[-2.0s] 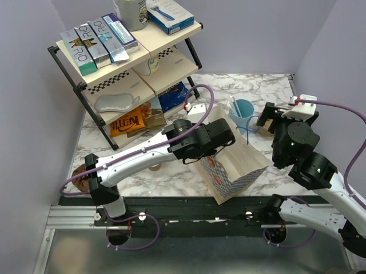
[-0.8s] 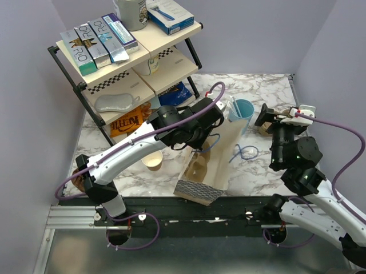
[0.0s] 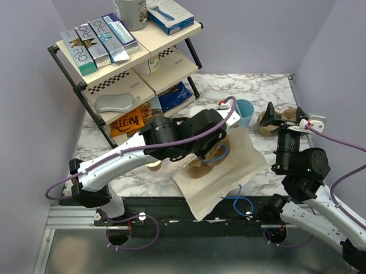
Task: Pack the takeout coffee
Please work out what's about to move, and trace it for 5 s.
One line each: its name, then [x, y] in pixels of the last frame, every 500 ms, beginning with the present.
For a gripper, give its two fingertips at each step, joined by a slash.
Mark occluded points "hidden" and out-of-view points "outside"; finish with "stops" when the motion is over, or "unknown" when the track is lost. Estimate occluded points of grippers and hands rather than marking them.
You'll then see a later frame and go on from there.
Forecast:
checkered paper bag with blue handles: [219, 170] [233, 168] [229, 170] [216, 162] [216, 162] [212, 157] [217, 152] [223, 146] [226, 147] [227, 151] [224, 150]
brown cardboard cup carrier: [209, 159] [218, 160] [217, 163] [208, 160] [209, 160] [210, 158] [213, 155] [217, 150] [219, 153] [223, 157] [224, 158]
robot's left gripper: [208, 144]/[208, 144] [220, 143]/[220, 143] [217, 146]/[217, 146] [203, 138]/[203, 138] [206, 141]/[206, 141] [205, 138]/[205, 138] [210, 130]/[210, 130] [212, 128]/[212, 128] [201, 137]/[201, 137] [214, 143]/[214, 143] [209, 145]/[209, 145]
robot's right gripper: [270, 101]/[296, 105] [277, 101]/[304, 105] [279, 107]/[307, 107] [239, 136]/[257, 120] [218, 136]/[235, 129] [227, 134]/[243, 131] [217, 122]/[233, 119] [217, 129]/[231, 129] [215, 147]/[228, 147] [211, 152]/[224, 151] [202, 162]/[214, 159]

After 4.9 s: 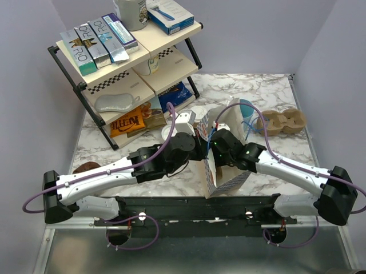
checkered paper bag with blue handles: [224, 150] [224, 150] [228, 151] [226, 152] [223, 154] [223, 154] [221, 160] [222, 160] [212, 152] stops
brown cardboard cup carrier: [224, 158] [224, 158] [229, 156] [225, 161] [219, 163] [218, 158] [224, 149] [221, 150] [212, 156] [209, 158] [207, 159]
robot's left gripper: [211, 144]/[211, 144] [209, 145]/[209, 145] [207, 145]/[207, 145] [206, 146]/[206, 146] [204, 146]/[204, 146] [205, 146]/[205, 146] [206, 145]/[206, 145] [207, 145]/[207, 145] [205, 140]/[205, 140] [196, 136]/[196, 136] [197, 136]/[197, 136]
robot's right gripper: [204, 161]/[216, 159] [205, 162]/[205, 162] [219, 157]/[219, 157] [209, 161]/[215, 160] [204, 149]/[220, 145] [223, 131]/[239, 123] [256, 127]/[274, 119] [258, 127]/[277, 120] [214, 146]/[229, 132] [216, 139]/[232, 130] [213, 121]/[227, 117]

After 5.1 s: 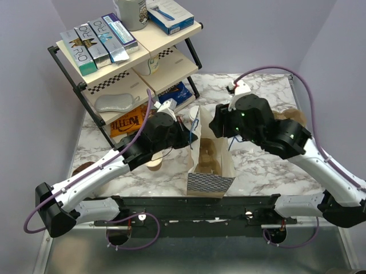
checkered paper bag with blue handles: [210, 153] [211, 154] [210, 154] [212, 154] [212, 155] [212, 155] [211, 154] [203, 155] [195, 162] [198, 170] [184, 173]
brown cardboard cup carrier: [207, 159] [208, 160] [208, 160] [209, 160] [209, 160] [211, 160] [211, 160] [205, 161] [198, 167] [198, 175] [185, 179]
robot's left gripper: [197, 137]/[197, 137] [192, 137]/[192, 137] [189, 137]/[189, 137] [188, 137]/[188, 137] [186, 141]/[186, 141] [186, 139]/[186, 139] [187, 139]/[187, 139] [179, 142]/[179, 142] [168, 147]/[168, 147] [191, 148]/[191, 148] [172, 150]/[172, 150]
robot's right gripper: [210, 124]/[222, 121] [207, 154]/[211, 152] [210, 170]/[212, 169] [207, 173]/[208, 173] [207, 182]/[207, 182] [204, 177]/[205, 176] [206, 142]/[222, 138] [218, 122]/[240, 116] [223, 116]/[245, 115] [230, 120]/[251, 119] [232, 118]/[253, 118]

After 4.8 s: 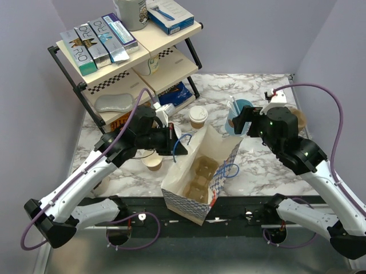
checkered paper bag with blue handles: [201, 173] [165, 174] stops
brown cardboard cup carrier: [201, 179] [167, 178] stops
brown coffee cup with white lid: [198, 116] [198, 116] [198, 116] [198, 116] [198, 116] [197, 116] [197, 115] [197, 115] [197, 115] [195, 116] [205, 120]
robot's left gripper: [187, 151]/[187, 151] [156, 153]/[156, 153] [153, 154]/[153, 154] [151, 154]/[151, 154] [153, 153]/[153, 153] stops
robot's right gripper: [234, 119]/[256, 119] [225, 118]/[245, 118] [207, 114]/[223, 115] [198, 110]/[212, 112] [201, 112]/[210, 114] [202, 114]/[209, 116] [202, 113]/[208, 115] [203, 113]/[206, 114] [204, 113]/[206, 114] [203, 114]/[204, 114] [213, 117]/[214, 117]

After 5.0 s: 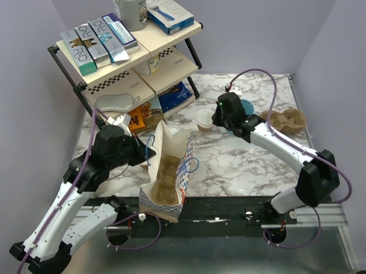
checkered paper bag with blue handles: [167, 173] [176, 162] [186, 150] [197, 159] [198, 161] [198, 161] [198, 161] [198, 161] [200, 153] [207, 156] [204, 152]
brown cardboard cup carrier: [168, 180] [175, 169] [185, 161] [194, 165] [196, 166] [196, 166] [196, 166] [195, 166] [202, 160] [205, 164] [202, 158]
brown coffee cup with white lid: [205, 120] [228, 122] [241, 122] [254, 111] [260, 107] [261, 108] [261, 111] [262, 112] [265, 109] [270, 105] [255, 110]
robot's left gripper: [155, 152]/[155, 152] [160, 144]/[160, 144] [163, 132]/[163, 132] [177, 144]/[181, 141] [160, 125]/[179, 124] [197, 106]/[209, 126] [195, 107]/[203, 126] [199, 123]/[200, 125] [204, 112]/[204, 112] [192, 119]/[192, 119] [188, 119]/[188, 119]
robot's right gripper: [214, 117]/[216, 117] [239, 121]/[241, 121] [251, 121]/[254, 122] [266, 111]/[268, 112] [272, 106]/[274, 106] [274, 107]/[276, 107] [271, 111]/[273, 111] [273, 113]/[275, 113] [278, 109]/[280, 109] [287, 105]/[289, 105] [265, 108]/[266, 108]

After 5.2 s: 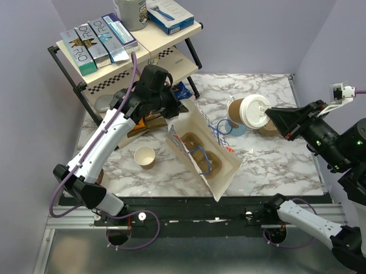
checkered paper bag with blue handles: [203, 150] [206, 162] [201, 166] [200, 166] [200, 166] [200, 165] stops
brown cardboard cup carrier: [201, 155] [202, 169] [202, 173] [202, 174] [202, 174] [202, 173] [203, 173] stops
brown coffee cup with white lid: [249, 111] [239, 113] [217, 121] [211, 123] [204, 134] [196, 145] [191, 147] [185, 151] [181, 154] [180, 156] [181, 159]
robot's left gripper: [188, 110]/[188, 110] [185, 129]/[185, 129] [180, 130]/[187, 123] [166, 124]/[183, 112] [161, 132]/[180, 128] [164, 135]/[174, 134] [170, 138]/[172, 138] stops
robot's right gripper: [267, 109]/[269, 108] [260, 109]/[261, 108] [231, 115]/[232, 114] [223, 116]/[224, 116] [213, 127]/[214, 127] [206, 136]/[208, 135] [200, 138]/[202, 137] [193, 143]/[195, 143] [188, 147]/[190, 146] [187, 149]/[188, 149] [187, 153]/[189, 153]

